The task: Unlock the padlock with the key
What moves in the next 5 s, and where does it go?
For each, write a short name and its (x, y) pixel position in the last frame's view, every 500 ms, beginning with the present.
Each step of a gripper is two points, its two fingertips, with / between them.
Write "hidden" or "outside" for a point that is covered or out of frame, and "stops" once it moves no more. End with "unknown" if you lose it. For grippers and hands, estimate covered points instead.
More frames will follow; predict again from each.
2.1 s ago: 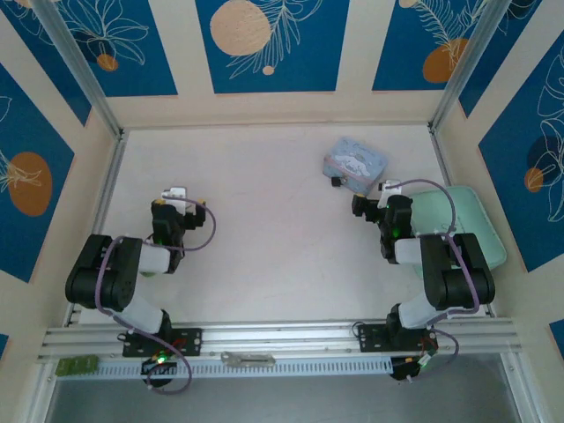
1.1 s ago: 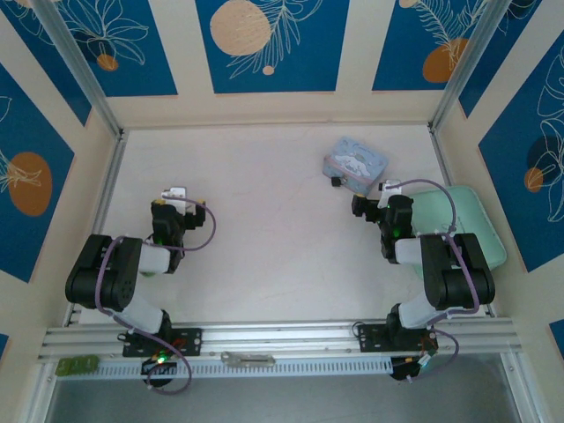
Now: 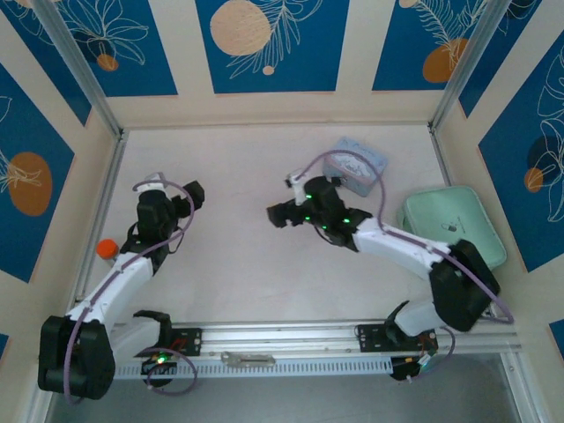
small keys on a ring: hidden hidden hidden (185, 219) (221, 222) (271, 226) (275, 226) (275, 226) (275, 226) (276, 225) (288, 219)
robot's left gripper: (169, 198)/(195, 185) (174, 204)/(195, 193) (174, 210)/(187, 203) (180, 211)/(181, 211) (207, 211)/(207, 211) (269, 222)/(275, 221) (225, 207)/(249, 196) (214, 215)/(236, 203) (215, 213)/(237, 200) (215, 213)/(237, 200) (234, 207)/(251, 195)
robot's right gripper: (273, 208)/(299, 195) (242, 215)/(266, 204) (276, 217)/(301, 210) (284, 213)/(309, 207) (295, 207)/(321, 203) (327, 204)/(353, 209) (291, 216)/(309, 214) (275, 227)/(287, 223) (281, 229)/(290, 227) (284, 223)/(284, 223) (294, 225)/(294, 225)

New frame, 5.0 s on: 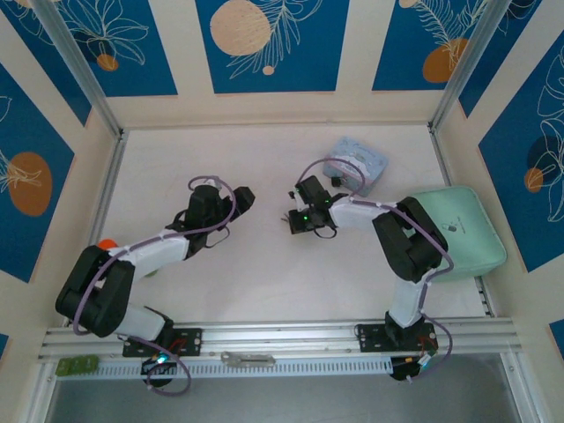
small keys on a ring: (288, 219) (287, 216) (286, 216) (281, 219) (276, 222) (275, 220) (274, 214) (272, 208) (267, 208) (262, 213) (260, 213)
blue tin box: (355, 166) (355, 166) (355, 166) (355, 166) (355, 166) (355, 166) (355, 166) (355, 166) (355, 166) (345, 166) (312, 172)
black padlock: (336, 182) (336, 182) hidden hidden (336, 182) (336, 182) hidden hidden (336, 182) (329, 184) (308, 193)
robot's left gripper: (234, 208)/(251, 195) (270, 209)/(281, 199) (270, 204)/(282, 195) (271, 206)/(282, 196) (277, 212)/(284, 204) (281, 212)/(283, 210) (278, 209)/(278, 209) (277, 195)/(277, 195) (266, 195)/(266, 195) (261, 198)/(261, 198) (260, 198)/(260, 198)
robot's right gripper: (294, 225)/(294, 225) (293, 220)/(294, 220) (291, 220)/(291, 220) (288, 225)/(288, 225) (284, 225)/(285, 225) (283, 223)/(283, 222) (286, 222)/(298, 206) (337, 170)/(363, 176) (377, 166)/(401, 181) (362, 159)/(379, 169) (322, 169)/(339, 170)

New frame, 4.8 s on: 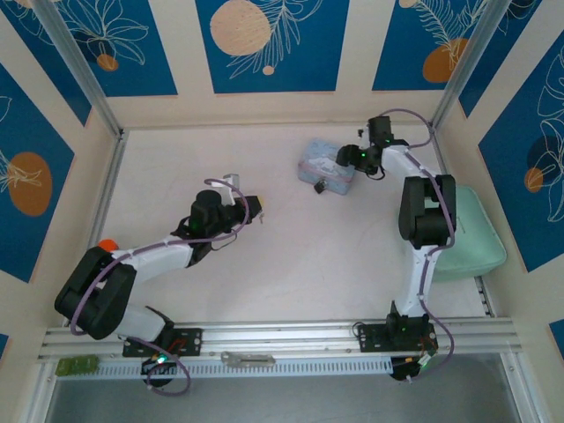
small keys on a ring: (261, 213) (260, 211) (256, 212) (258, 217) (258, 220) (257, 220) (258, 218) (260, 218) (261, 218) (267, 212) (274, 206)
blue tin box: (329, 167) (287, 181) (279, 183) stops
black padlock: (320, 187) (291, 202) (283, 204) hidden hidden hidden hidden hidden hidden hidden hidden
robot's left gripper: (260, 199)/(260, 199) (260, 198)/(260, 198) (254, 199)/(254, 199) (255, 204)/(255, 204) (257, 211)/(257, 211) (254, 209)/(254, 209) (256, 210)/(256, 209) (256, 211)/(256, 210) (252, 214)/(259, 205) (246, 199)/(258, 187) (266, 192)/(273, 189)
robot's right gripper: (341, 162)/(358, 167) (299, 174)/(315, 171) (291, 177)/(309, 170) (272, 208)/(285, 196) (258, 217)/(266, 208) (263, 226)/(271, 217) (258, 222)/(263, 215) (257, 220)/(260, 216) (261, 215)/(261, 215) (276, 202)/(277, 202) (277, 205)/(277, 205)

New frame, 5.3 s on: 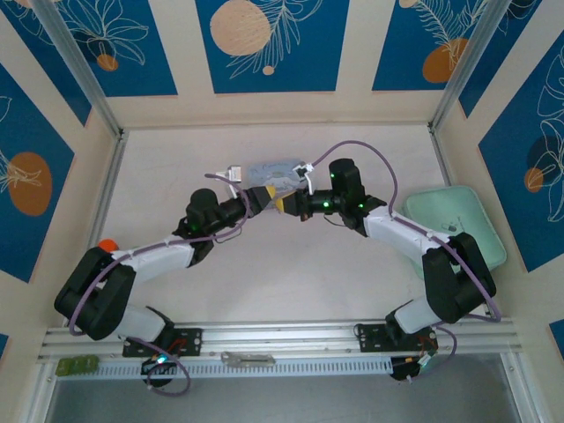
small keys on a ring: (278, 202) (277, 200) (276, 198) (274, 197) (276, 197) (291, 200) (309, 205) (311, 205) (313, 205) (310, 209) (308, 214)
robot's left gripper: (270, 190)/(273, 189) (271, 190)/(272, 190) (273, 187)/(273, 187) (275, 185)/(275, 185) (273, 185)/(273, 185) (255, 191)/(272, 188) (269, 213)/(285, 211) (274, 201)/(292, 199) (278, 200)/(291, 198) (286, 196)/(291, 195) (289, 198)/(291, 197)
robot's right gripper: (278, 202)/(278, 202) (277, 202)/(281, 199) (281, 196)/(286, 192) (275, 198)/(277, 196) (275, 198)/(275, 198) (291, 198)/(292, 198) (315, 206)/(315, 206) stops

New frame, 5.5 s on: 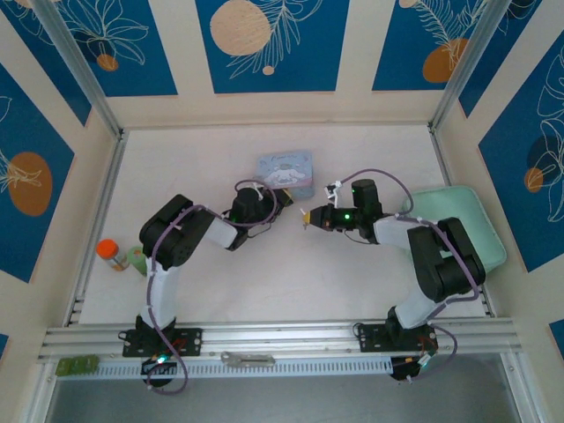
small keys on a ring: (305, 218) (298, 217) (294, 216) (294, 215) (293, 214) (293, 212) (293, 208) (293, 205) (290, 203) stops
blue tin box: (285, 175) (287, 178) (288, 179) (288, 180) (288, 180) (286, 179) (284, 176) (280, 174) (274, 173) (271, 172) (269, 171)
robot's left gripper: (289, 197)/(290, 196) (289, 200)/(289, 198) (290, 198)/(290, 197) (290, 199)/(290, 197) (290, 198)/(290, 196) (289, 197)/(290, 195) (288, 193)/(289, 192) (288, 192)/(289, 191) (286, 191)/(287, 190) (282, 189)/(283, 188) (282, 188)/(282, 186)
robot's right gripper: (305, 218)/(305, 218) (297, 220)/(297, 220) (295, 217)/(295, 217) (295, 216)/(295, 216) (295, 214)/(295, 214) (294, 213)/(294, 213) (294, 209)/(294, 209) (294, 205)/(294, 205) (291, 205)/(291, 205) (287, 203)/(287, 203) (287, 200)/(287, 200)

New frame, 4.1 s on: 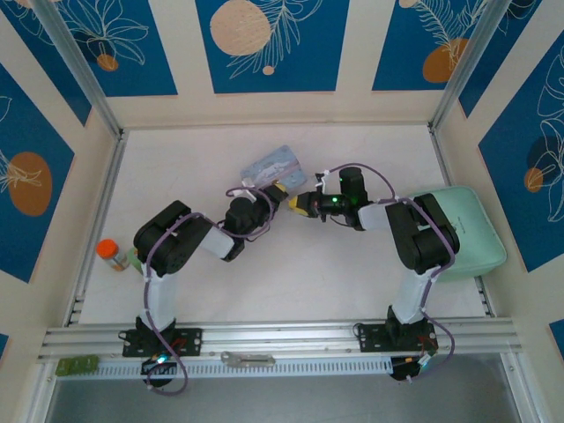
small keys on a ring: (289, 203) (287, 201) (287, 200) (287, 199) (286, 200) (283, 203) (283, 202) (284, 201) (290, 203) (298, 209) (300, 214)
blue tin box: (273, 173) (270, 171) (269, 171) (270, 170) (269, 170) (266, 171) (268, 172) (273, 172) (278, 174) (287, 178) (291, 180)
black padlock: (282, 191) (281, 191) (281, 190) (281, 190) (280, 191) (277, 192) (277, 192) (279, 192) (284, 194) (292, 198) (295, 204)
robot's left gripper: (285, 191)/(286, 189) (282, 189)/(282, 188) (282, 188)/(282, 186) (283, 189)/(284, 187) (285, 190)/(285, 188) (282, 192)/(282, 191) (277, 191)/(278, 189) (284, 193)/(285, 191) (284, 194)/(285, 192) (296, 199)/(296, 197) (298, 201)/(298, 200)
robot's right gripper: (290, 204)/(290, 204) (287, 203)/(287, 203) (287, 200)/(287, 200) (289, 202)/(289, 202) (290, 202)/(290, 202) (286, 206)/(286, 206) (281, 205)/(281, 205) (284, 203)/(284, 203) (286, 203)/(289, 206) (302, 196)/(309, 201) (300, 204)/(307, 206)

